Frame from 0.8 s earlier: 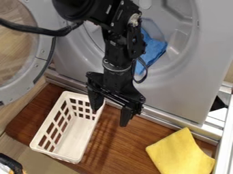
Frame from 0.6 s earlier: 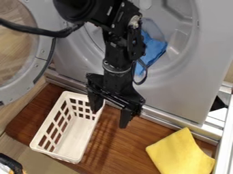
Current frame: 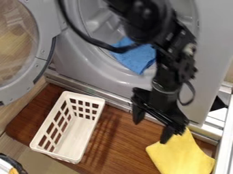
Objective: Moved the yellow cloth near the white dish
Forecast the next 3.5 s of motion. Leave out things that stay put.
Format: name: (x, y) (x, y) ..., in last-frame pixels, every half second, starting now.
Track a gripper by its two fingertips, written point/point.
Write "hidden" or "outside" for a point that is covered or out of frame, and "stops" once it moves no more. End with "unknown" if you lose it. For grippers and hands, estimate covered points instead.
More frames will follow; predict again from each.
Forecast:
yellow cloth: (180, 157) (180, 157) (180, 157) (179, 157) (167, 154) (146, 150) (132, 146) (121, 144)
gripper: (137, 124)/(163, 143) (148, 140)/(172, 162) (161, 152)/(184, 171) (166, 157)/(188, 173) (153, 154)/(175, 171) (133, 147)/(155, 163) (120, 143)/(142, 157) (110, 139)/(133, 151)

